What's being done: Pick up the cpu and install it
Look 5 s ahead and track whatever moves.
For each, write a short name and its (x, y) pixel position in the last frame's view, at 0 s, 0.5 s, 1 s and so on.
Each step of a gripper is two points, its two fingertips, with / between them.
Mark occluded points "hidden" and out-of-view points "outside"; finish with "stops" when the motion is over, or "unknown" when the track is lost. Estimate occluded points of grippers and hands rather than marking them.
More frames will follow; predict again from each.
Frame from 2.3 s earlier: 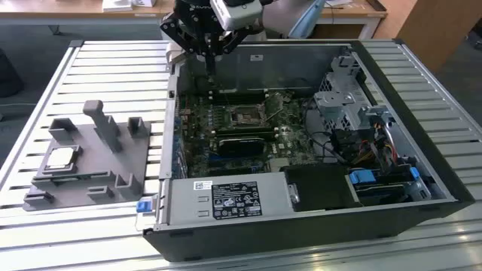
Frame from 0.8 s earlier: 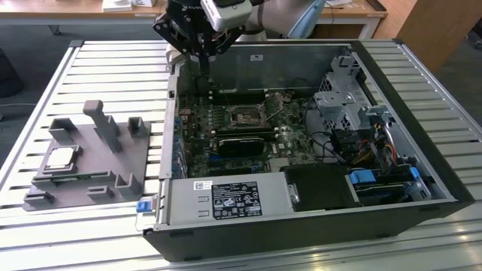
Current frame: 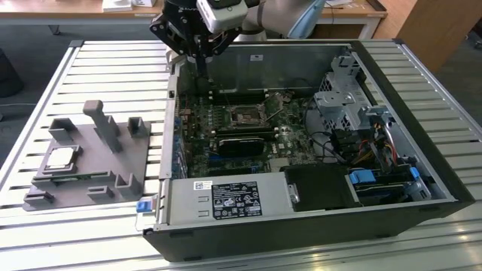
gripper: (204, 83)/(203, 83) (202, 84)/(202, 84) (200, 84)/(200, 84) (198, 84)/(198, 84) (197, 84)/(196, 84) (195, 84)/(195, 84) (194, 85)/(193, 85) (192, 85)/(192, 85) stops

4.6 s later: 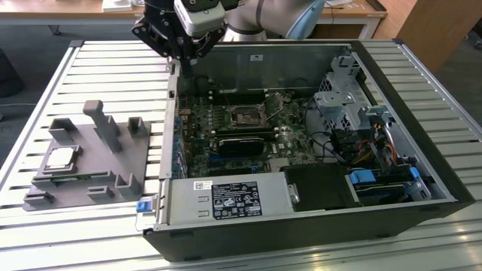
gripper: (190, 85)/(189, 85) (188, 85)/(188, 85) (187, 86)/(187, 86) (186, 86)/(186, 86) (184, 86)/(184, 86) (183, 86)/(183, 86) (182, 86)/(182, 86) (181, 86)/(181, 86) stops

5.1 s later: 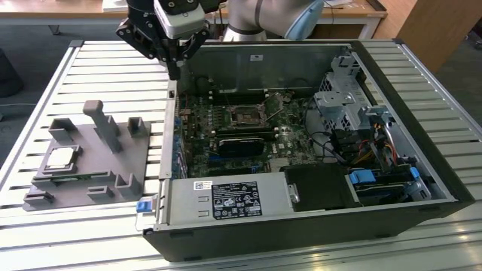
gripper: (177, 87)/(177, 87) (176, 87)/(176, 87) (175, 87)/(175, 87) (174, 88)/(174, 88) (173, 88)/(172, 88) (172, 88)/(171, 88) (170, 88)/(170, 88) (168, 88)/(168, 88) (166, 89)/(166, 89) stops

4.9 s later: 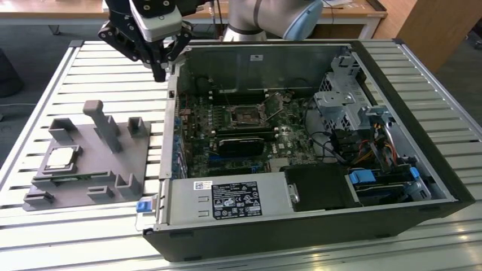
gripper: (163, 89)/(163, 89) (162, 89)/(162, 89) (161, 89)/(160, 89) (160, 90)/(159, 90) (158, 90)/(158, 90) (157, 90)/(156, 90) (155, 90)/(155, 90) (153, 91)/(153, 91) (151, 91)/(151, 91) stops

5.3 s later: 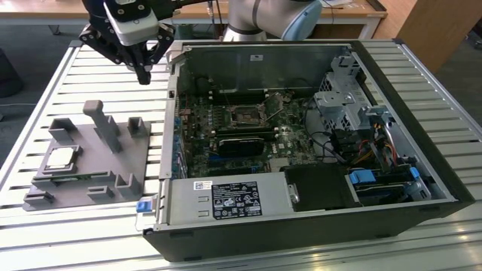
gripper: (148, 92)/(148, 92) (147, 92)/(147, 92) (146, 92)/(145, 92) (144, 93)/(144, 93) (143, 93)/(142, 93) (141, 93)/(141, 93) (140, 93)/(139, 93) (138, 94)/(138, 94) (136, 94)/(136, 94) (134, 94)/(133, 94) (131, 95)/(131, 95)

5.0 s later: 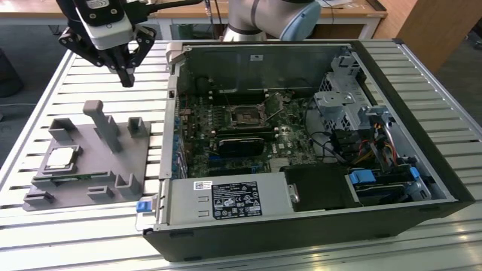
gripper: (131, 95)/(131, 95) (129, 95)/(129, 95) (126, 95)/(126, 95) (124, 96)/(123, 96) (122, 96)/(121, 96) (118, 96)/(118, 96) (115, 97)/(115, 97) (112, 97)/(112, 97) (110, 97)/(109, 97) (107, 98)/(107, 98) (105, 98)/(104, 98)

